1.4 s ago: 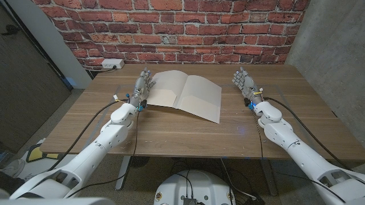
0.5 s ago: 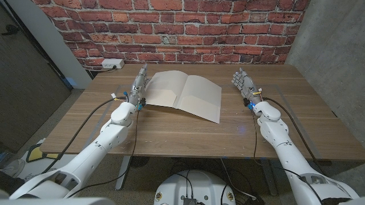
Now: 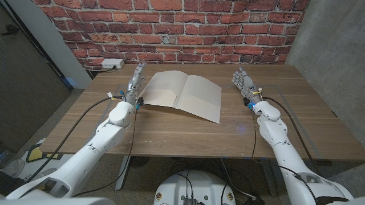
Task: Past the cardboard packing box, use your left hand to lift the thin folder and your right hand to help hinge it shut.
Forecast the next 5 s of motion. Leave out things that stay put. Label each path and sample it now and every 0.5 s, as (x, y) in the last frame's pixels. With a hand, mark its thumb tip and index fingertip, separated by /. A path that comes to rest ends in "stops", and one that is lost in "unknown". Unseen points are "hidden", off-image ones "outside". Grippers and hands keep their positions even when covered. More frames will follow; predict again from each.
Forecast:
left robot hand: (144, 63)/(143, 67) (140, 64)/(138, 69) (135, 65)/(132, 71) (133, 67)/(130, 73) (134, 71)/(130, 76) (136, 75)/(131, 79) (137, 81)/(133, 83) (139, 84)/(136, 85) (140, 86)/(139, 87) (143, 87)/(142, 88) (145, 88)/(144, 89)

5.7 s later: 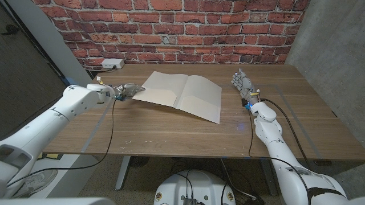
thin beige folder: (181, 94) (178, 92) (176, 90) (173, 85) (171, 80) (169, 75) (169, 68) (171, 57) (174, 46) (178, 37) (184, 29)
left robot hand: (145, 89)/(144, 89) (142, 85)/(142, 85) (140, 81)/(140, 81) (140, 74)/(140, 73) (142, 66)/(141, 65) (144, 58)/(141, 56) (146, 48)/(144, 46) (149, 36)/(148, 34) (153, 24)/(152, 21) (159, 13)/(157, 10) (165, 6)/(162, 4)
right robot hand: (240, 69)/(236, 73) (241, 69)/(237, 73) (241, 69)/(237, 73) (242, 70)/(238, 74) (243, 70)/(239, 75) (244, 71)/(239, 76) (244, 72)/(239, 77) (243, 73)/(238, 78) (242, 75)/(237, 80) (240, 76)/(234, 81) (239, 73)/(230, 79)

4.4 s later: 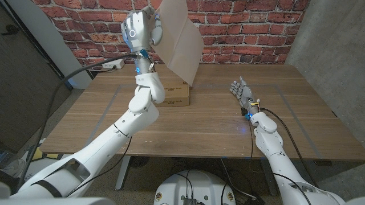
thin beige folder: (177, 38) (183, 31) (189, 23) (198, 17) (205, 14) (205, 15) (199, 18) (194, 22) (193, 26) (194, 32) (196, 38)
left robot hand: (157, 15)/(156, 11) (163, 7)/(161, 5) (169, 0)/(165, 0) (172, 0)/(168, 0) (174, 0)/(170, 0) (172, 0)/(168, 0) (170, 0)/(166, 0) (168, 0)/(164, 0) (167, 0)/(163, 0) (167, 1)/(164, 0) (169, 9)/(165, 5)
right robot hand: (241, 77)/(235, 81) (239, 74)/(231, 80) (237, 71)/(227, 78) (233, 69)/(222, 77) (230, 67)/(217, 75) (233, 63)/(217, 70) (235, 62)/(218, 68) (233, 62)/(216, 67) (227, 65)/(219, 68) (225, 67)/(221, 70) (229, 64)/(226, 68)

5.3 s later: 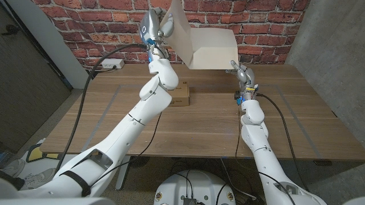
thin beige folder: (198, 41) (200, 45) (202, 49) (203, 50) (201, 50) (200, 51) (201, 54) (202, 55) (204, 55) (206, 56) (208, 56)
left robot hand: (171, 15)/(167, 11) (173, 24)/(169, 21) (175, 34)/(171, 30) (176, 39)/(173, 36) (178, 42)/(174, 39) (181, 45)/(177, 41) (185, 48)/(180, 44) (188, 50)/(182, 46) (189, 49)/(184, 46) (190, 49)/(186, 46) (190, 49)/(188, 46)
right robot hand: (232, 61)/(230, 67) (234, 55)/(237, 59) (234, 49)/(238, 51) (228, 45)/(235, 46) (218, 46)/(226, 44) (209, 48)/(217, 45) (203, 49)/(210, 46) (198, 51)/(205, 47) (195, 52)/(202, 49) (193, 54)/(199, 50) (190, 55)/(197, 52)

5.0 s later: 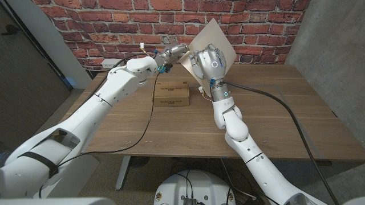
thin beige folder: (208, 56) (209, 55) (210, 54) (206, 60) (203, 66) (206, 66) (210, 60) (209, 56) (204, 54) (199, 51) (196, 49)
left robot hand: (190, 49)/(188, 46) (191, 48)/(188, 46) (190, 48)/(187, 45) (193, 47)/(188, 45) (197, 45)/(189, 45) (197, 47)/(189, 45) (195, 48)/(188, 45) (193, 47)/(187, 43) (191, 45)/(186, 42) (190, 43)/(185, 40) (190, 41)/(186, 38)
right robot hand: (190, 55)/(197, 52) (189, 56)/(194, 54) (189, 57)/(193, 54) (187, 58)/(191, 54) (185, 58)/(190, 55) (185, 58)/(189, 54) (185, 57)/(190, 54) (186, 56)/(190, 54) (185, 58)/(190, 56) stops

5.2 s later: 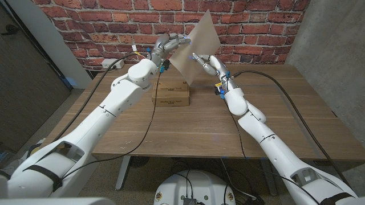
thin beige folder: (196, 47) (193, 42) (204, 34) (209, 30) (214, 28) (217, 27) (217, 28) (216, 30) (229, 38) (214, 40) (212, 36)
left robot hand: (190, 40)/(186, 37) (194, 35)/(191, 32) (202, 31)/(198, 27) (206, 30)/(202, 26) (206, 32)/(203, 28) (208, 31)/(205, 28) (207, 31)/(204, 28) (206, 31)/(203, 28) (202, 32)/(200, 31) (196, 32)/(193, 31) (191, 31)/(188, 30)
right robot hand: (193, 54)/(192, 58) (197, 56)/(195, 61) (199, 58)/(194, 68) (202, 57)/(190, 70) (208, 56)/(192, 66) (211, 55)/(195, 64) (213, 55)/(197, 66) (215, 56)/(199, 67) (218, 59)/(202, 69) (220, 60)/(205, 69) (220, 61)/(205, 69)

